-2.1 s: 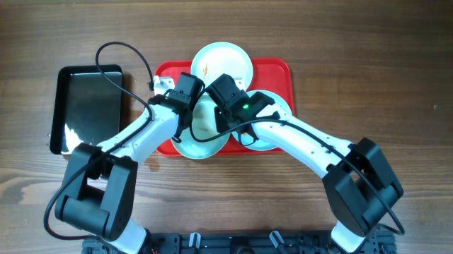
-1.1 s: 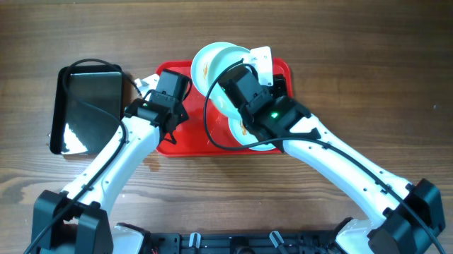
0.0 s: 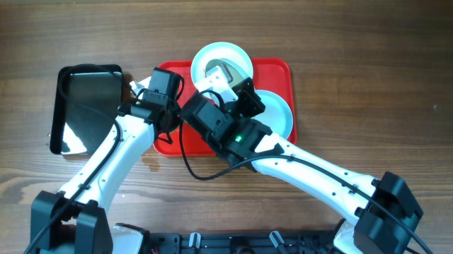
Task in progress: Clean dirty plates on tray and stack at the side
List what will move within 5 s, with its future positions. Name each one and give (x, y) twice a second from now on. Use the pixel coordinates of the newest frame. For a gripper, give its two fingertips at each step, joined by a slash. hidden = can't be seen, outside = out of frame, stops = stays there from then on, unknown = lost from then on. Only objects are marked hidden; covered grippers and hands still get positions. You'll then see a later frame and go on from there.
light blue plate: (229, 85) (249, 82) (315, 68) (344, 81) (340, 87) stops
light blue plate: (222, 71) (222, 71) (222, 71) (222, 71) (222, 71) (222, 71) (222, 71) (220, 72) (211, 76) (204, 92) (196, 113)
robot's left gripper: (165, 116)/(165, 116) (165, 116)/(165, 116) (165, 116)/(165, 116) (165, 116)/(165, 116) (166, 115)/(166, 115) (167, 115)/(167, 115) (167, 115)/(167, 115) (167, 114)/(167, 114) (167, 113)/(167, 113) (168, 109)/(168, 109) (176, 113)/(177, 113)
robot's right gripper: (250, 80)/(250, 80) (262, 76)/(262, 76) (364, 75)/(364, 75) (362, 88)/(379, 104) (319, 53)/(344, 67) (252, 37)/(285, 33) (246, 66)/(268, 68) (248, 69)/(260, 71) (243, 73)/(243, 73) (226, 95)/(226, 95) (226, 105)/(226, 105)

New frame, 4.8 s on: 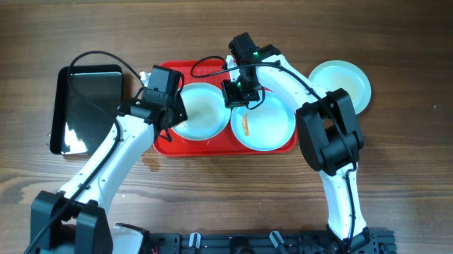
light blue plate: (200, 111) (191, 115) (188, 116) (194, 116) stops
orange and green sponge: (174, 121) (180, 122) (184, 124) (185, 123) (189, 124) (179, 123) (183, 112) (188, 114) (177, 113) (179, 107) (191, 109)
robot's left gripper: (170, 110)/(170, 110) (180, 117)/(180, 117) (182, 114)/(182, 114) (183, 115)/(183, 115) (189, 114)/(189, 114) (166, 119)/(166, 119) (178, 99)/(178, 99) (187, 105)/(187, 105) (163, 110)/(163, 110) (172, 93)/(172, 93) (189, 100)/(189, 100)
robot's right gripper: (227, 106)/(228, 106) (214, 107)/(214, 107) (214, 110)/(215, 110) (221, 108)/(221, 108) stops

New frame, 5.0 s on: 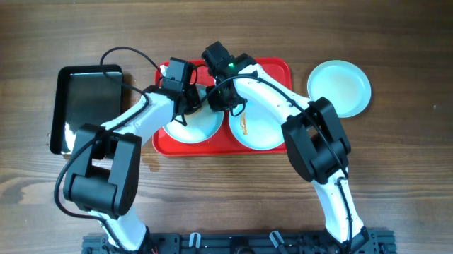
light blue plate: (193, 114) (190, 114) (191, 114) (191, 114) (191, 114) (190, 114) (193, 112) (220, 80) (206, 97) (209, 107) (202, 112)
orange and green sponge: (191, 109) (178, 109) hidden hidden hidden hidden hidden (159, 128) (158, 131) (162, 131) (174, 129)
robot's left gripper: (189, 100)/(189, 100) (166, 103)/(166, 103) (170, 97)/(170, 97) (186, 121)/(187, 121) (173, 119)/(173, 119) (157, 110)/(157, 110) (162, 96)/(162, 96) (151, 117)/(151, 117) (150, 123)/(150, 123) (155, 122)/(155, 122) (169, 116)/(169, 116)
robot's right gripper: (220, 106)/(221, 106) (219, 106)/(219, 106) (219, 107)/(219, 107) (219, 106)/(220, 106) (219, 106)/(220, 106) (219, 107)/(219, 107) (220, 106)/(220, 106) (252, 64)/(252, 64) (227, 83)/(228, 83) (243, 95)/(243, 94) (229, 108)/(229, 108)

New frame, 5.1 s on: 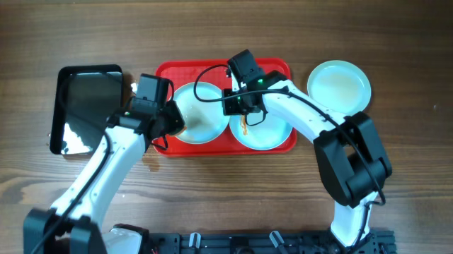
light blue plate: (200, 113) (191, 119) (190, 119) (186, 120) (197, 100) (212, 74) (228, 68) (237, 65) (235, 73) (280, 63) (329, 73)
orange and green sponge: (176, 128) (180, 129) (183, 130) hidden hidden hidden hidden (157, 138) stops
robot's left gripper: (171, 118)/(172, 118) (177, 119)/(177, 119) (177, 121)/(177, 121) (154, 122)/(154, 122) (141, 101)/(141, 101) (152, 121)/(152, 121) (149, 129)/(149, 129) (149, 130)/(149, 130) (152, 127)/(152, 127) stops
robot's right gripper: (227, 108)/(227, 108) (219, 117)/(220, 117) (219, 117)/(219, 117) (215, 120)/(215, 120) (220, 116)/(220, 116) (245, 63)/(245, 63) (248, 59)/(249, 59) (258, 53)/(258, 53) (240, 73)/(240, 73) (341, 59)/(342, 59) (363, 80)/(364, 80)

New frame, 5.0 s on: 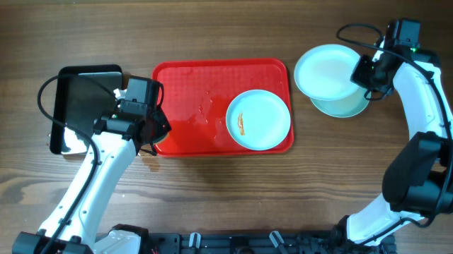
light blue plate: (329, 73) (335, 81) (338, 86) stops
light blue plate: (258, 120) (258, 120) (258, 120) (258, 120) (258, 120) (258, 120) (258, 120) (258, 120) (258, 120) (254, 121) (248, 120)
robot's right gripper: (363, 80)/(364, 80) (371, 82)/(372, 82) (340, 72)/(369, 88) (280, 94)/(302, 96) (283, 114)/(293, 114) (283, 115)/(293, 116) (286, 121)/(293, 122) (287, 114)/(295, 115) (287, 118)/(293, 119) (282, 118)/(287, 118) (278, 118)/(281, 119)

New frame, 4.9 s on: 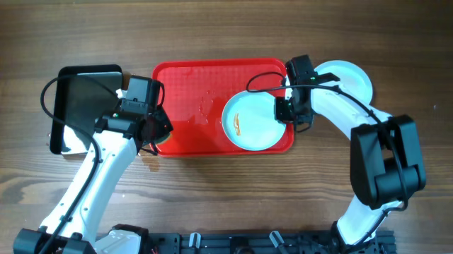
light blue plate: (254, 121) (224, 116) (212, 116) (199, 116) stops
orange and green sponge: (161, 136) (166, 131) (180, 127) (195, 122) hidden hidden hidden (195, 118) hidden hidden (187, 119)
robot's left gripper: (156, 127)/(156, 126) (159, 121)/(160, 121) (177, 114)/(177, 114) (196, 112)/(196, 112) (196, 120)/(196, 120) (163, 112)/(163, 112) (179, 93)/(179, 93) (196, 107)/(196, 107) (171, 111)/(171, 111) (152, 97)/(152, 97) (191, 110)/(191, 110)
robot's right gripper: (279, 119)/(285, 119) (254, 117)/(254, 117) (229, 118)/(229, 118) stops

